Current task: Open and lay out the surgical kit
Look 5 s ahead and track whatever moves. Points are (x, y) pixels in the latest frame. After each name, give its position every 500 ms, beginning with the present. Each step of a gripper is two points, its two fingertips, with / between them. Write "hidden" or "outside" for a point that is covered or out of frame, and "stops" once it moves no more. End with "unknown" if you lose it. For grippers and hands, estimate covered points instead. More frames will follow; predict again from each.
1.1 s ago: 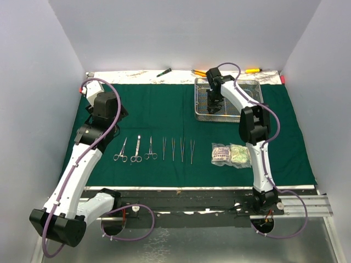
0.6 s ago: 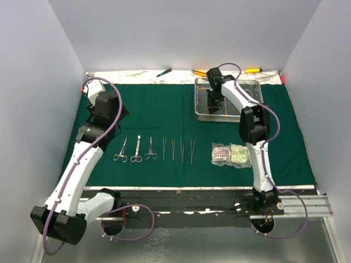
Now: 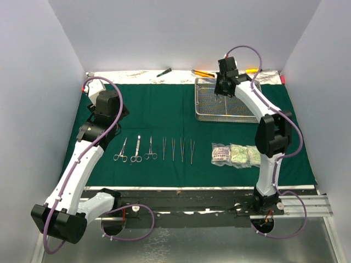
steel surgical scissors: (217, 92) (191, 86) (131, 113) (112, 134) (107, 144) (108, 151) stops
robot's left gripper: (109, 113)/(121, 106) (104, 111)/(116, 104) (90, 115)/(102, 106) (86, 126)/(99, 118) (88, 129)/(101, 121) (90, 128)/(102, 120) (90, 128)/(102, 120) (88, 121)/(101, 113) (88, 118)/(102, 111) (83, 112)/(98, 105) (67, 110)/(84, 103)
robot's right gripper: (218, 92)/(218, 92) (192, 84)/(192, 84) (130, 116)/(130, 116) (111, 136)/(111, 136) (106, 146)/(106, 146) (109, 153)/(109, 153) (107, 151)/(110, 154) (109, 128)/(114, 130) (183, 99)/(197, 101) (256, 117)/(276, 120) (287, 123)/(308, 126)

